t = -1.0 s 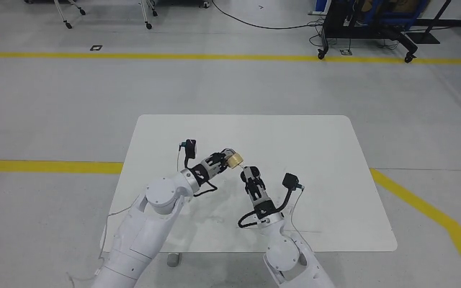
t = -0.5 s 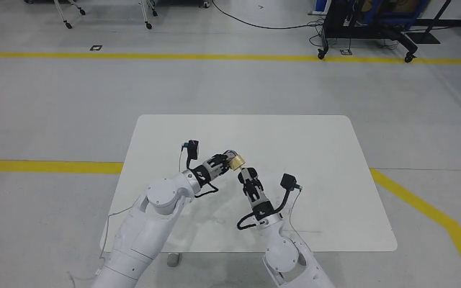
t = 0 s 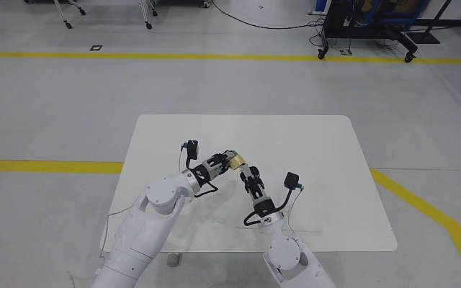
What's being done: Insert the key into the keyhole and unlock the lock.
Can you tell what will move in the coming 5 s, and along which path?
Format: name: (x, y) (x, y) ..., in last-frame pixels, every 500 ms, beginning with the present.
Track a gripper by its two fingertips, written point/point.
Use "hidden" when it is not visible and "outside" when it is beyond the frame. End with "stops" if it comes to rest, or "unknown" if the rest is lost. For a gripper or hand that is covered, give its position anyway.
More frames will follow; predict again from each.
brass padlock: (235, 160) (231, 163) (237, 171) (239, 172) (237, 168) (235, 160) (237, 161) (237, 162) (238, 164) (239, 164) (241, 161)
small silver key: (241, 168) (238, 170) (243, 177) (244, 178) (243, 174) (239, 167) (241, 169) (241, 171) (242, 173) (243, 172) (246, 168)
robot's left gripper: (237, 152)/(237, 152) (234, 157)/(234, 156) (243, 166)/(243, 166) (244, 167)/(244, 167) (244, 165)/(244, 164) (237, 151)/(236, 151) (241, 155)/(241, 154) (242, 156)/(242, 156) stops
robot's right gripper: (243, 164)/(246, 168) (252, 161)/(258, 170) (256, 165)/(252, 170) (260, 168)/(254, 169) (257, 168)/(248, 170) (260, 158)/(239, 176) (248, 163)/(235, 177) (243, 167)/(236, 174) (244, 167)/(237, 176) (241, 172)/(241, 172) (247, 166)/(247, 166)

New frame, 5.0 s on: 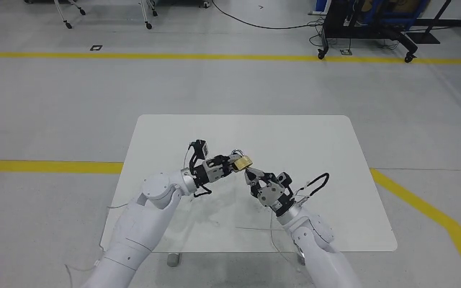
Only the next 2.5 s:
brass padlock: (241, 161) (246, 167) (251, 173) (256, 181) (262, 190) (264, 193)
small silver key: (246, 168) (251, 175) (257, 182) (261, 191) (266, 202) (267, 204)
robot's left gripper: (244, 157)/(244, 157) (241, 155)/(241, 155) (246, 163)/(246, 163) (265, 177)/(266, 177) (252, 190)/(268, 188) (226, 142)/(256, 137)
robot's right gripper: (247, 166)/(247, 166) (259, 158)/(241, 176) (281, 155)/(275, 172) (289, 154)/(291, 169) stops

